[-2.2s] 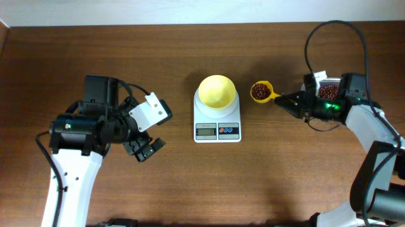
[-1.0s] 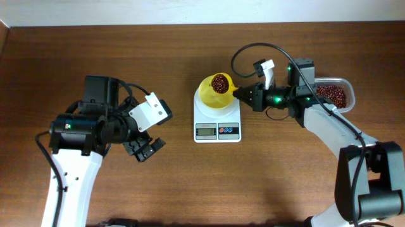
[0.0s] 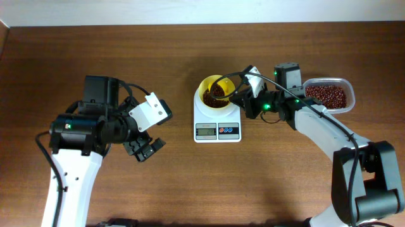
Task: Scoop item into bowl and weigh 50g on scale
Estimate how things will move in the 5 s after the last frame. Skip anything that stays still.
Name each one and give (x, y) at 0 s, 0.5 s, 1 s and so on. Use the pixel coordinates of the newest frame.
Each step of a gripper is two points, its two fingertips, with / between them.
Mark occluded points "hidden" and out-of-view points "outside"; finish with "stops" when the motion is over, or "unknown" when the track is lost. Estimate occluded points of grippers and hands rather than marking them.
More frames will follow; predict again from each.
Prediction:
yellow measuring scoop: (228, 90) (229, 88) (230, 85) (230, 87) (228, 85) (234, 76) hidden (332, 99) (336, 101) (338, 101) (323, 94)
robot's right gripper: (230, 98)/(230, 98) (234, 93)/(234, 93) (237, 93)/(237, 93) (236, 93)/(236, 93) (234, 91)/(234, 91) (272, 74)/(272, 74) (337, 107)/(337, 107) (323, 110)/(324, 110) (321, 109)/(321, 109) (335, 106)/(335, 106) (331, 100)/(331, 100)

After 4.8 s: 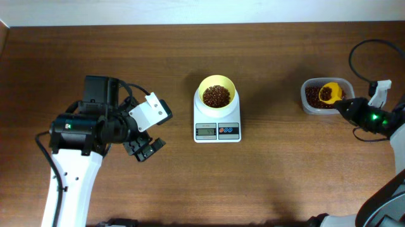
yellow measuring scoop: (337, 97) (302, 90) (267, 83) (235, 88) (232, 87) (232, 83) (232, 82) (232, 81) (252, 68) (318, 75) (350, 90)
robot's right gripper: (336, 103)/(336, 103) (325, 96)/(325, 97) (277, 90)/(277, 90) (237, 94)/(237, 94) (238, 92)/(238, 92) (238, 92)/(238, 92) (239, 87)/(239, 87) (237, 88)/(237, 87) (257, 75)/(257, 75) (317, 83)/(317, 83) (347, 96)/(347, 96)

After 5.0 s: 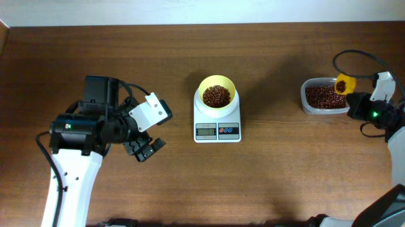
yellow measuring scoop: (350, 90) hidden hidden (225, 86) (221, 90) (219, 91) (218, 90) (220, 89) (222, 88) stops
robot's right gripper: (347, 96)/(347, 96) (340, 96)/(340, 96) (240, 90)/(240, 90) (230, 93)/(230, 93) (227, 101)/(227, 100) (225, 102)/(225, 102) (221, 98)/(221, 97) (225, 97)/(226, 97) (217, 102)/(217, 102) (228, 92)/(228, 92) (227, 91)/(227, 91)

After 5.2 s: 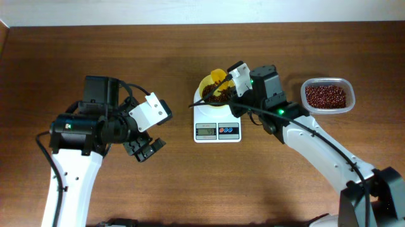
yellow measuring scoop: (223, 84) (222, 89) (223, 87) (285, 89) (339, 90) (336, 109) (308, 140) (293, 158) (295, 156) (297, 155) (298, 155)
robot's right gripper: (227, 90)/(227, 90) (226, 94)/(226, 94) (218, 97)/(218, 97) (289, 86)/(289, 86) (351, 100)/(351, 100) (345, 94)/(345, 94) (296, 140)/(296, 140) (281, 173)/(281, 173) (288, 157)/(288, 157) (286, 152)/(293, 162) (306, 131)/(327, 145)

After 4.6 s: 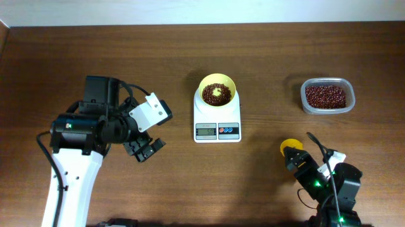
robot's left gripper: (146, 115)/(164, 144) (146, 115)/(164, 144) (146, 115)/(164, 144) (146, 115)/(164, 144) (146, 115)/(164, 144) (146, 115)/(164, 144) (146, 115)/(164, 144) (146, 115)/(164, 144) (146, 115)/(164, 144) (148, 113)/(166, 141) (94, 166)/(136, 176)
robot's right gripper: (285, 149)/(298, 164) (301, 131)/(325, 140) (294, 124)/(322, 117) (280, 138)/(304, 132) (280, 147)/(310, 139) (280, 147)/(310, 139) (280, 147)/(310, 139) (277, 149)/(306, 139) (275, 145)/(306, 133) stops

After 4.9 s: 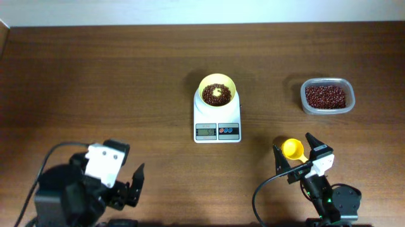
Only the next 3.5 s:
robot's left gripper: (103, 150)/(143, 164) (76, 200)/(122, 202) (72, 211)/(120, 208) (74, 219)/(122, 218) (98, 145)/(136, 146) (110, 138)/(144, 140) stops

